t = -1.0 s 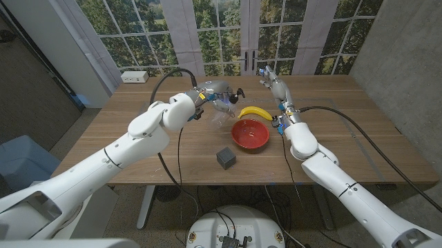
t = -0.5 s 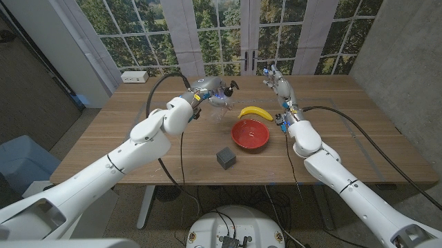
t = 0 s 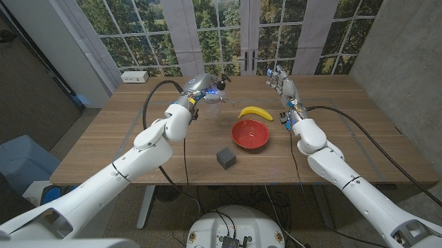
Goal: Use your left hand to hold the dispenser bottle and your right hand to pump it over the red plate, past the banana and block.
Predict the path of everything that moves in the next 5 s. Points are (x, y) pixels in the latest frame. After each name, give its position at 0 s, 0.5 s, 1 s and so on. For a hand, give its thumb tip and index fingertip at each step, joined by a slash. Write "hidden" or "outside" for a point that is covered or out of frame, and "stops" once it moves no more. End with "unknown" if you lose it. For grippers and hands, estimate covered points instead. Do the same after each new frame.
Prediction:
clear dispenser bottle with black pump: (216, 99) (210, 97) (206, 98) (203, 102) (202, 105) (202, 107) stops
left robot hand: (226, 101)/(220, 87) (220, 97)/(211, 85) (214, 96)/(205, 86) (211, 98)/(202, 89) (209, 101)/(200, 92) (210, 105)/(202, 95) (210, 103)/(201, 94) (209, 102)/(200, 92) (214, 98)/(200, 87) (213, 86)/(198, 80) (201, 72)/(189, 69)
right robot hand: (279, 65)/(269, 71) (286, 67)/(275, 73) (292, 69)/(279, 74) (295, 71)/(282, 77) stops

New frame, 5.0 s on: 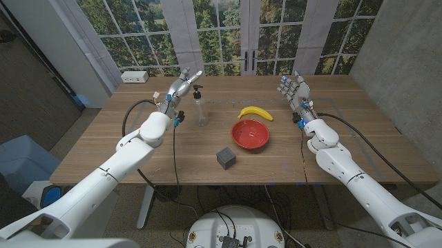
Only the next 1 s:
left robot hand: (201, 72)/(189, 69) (191, 64)/(186, 66) (179, 63)/(182, 71)
right robot hand: (296, 71)/(283, 76) (298, 72)/(285, 77) (305, 72)/(291, 77)

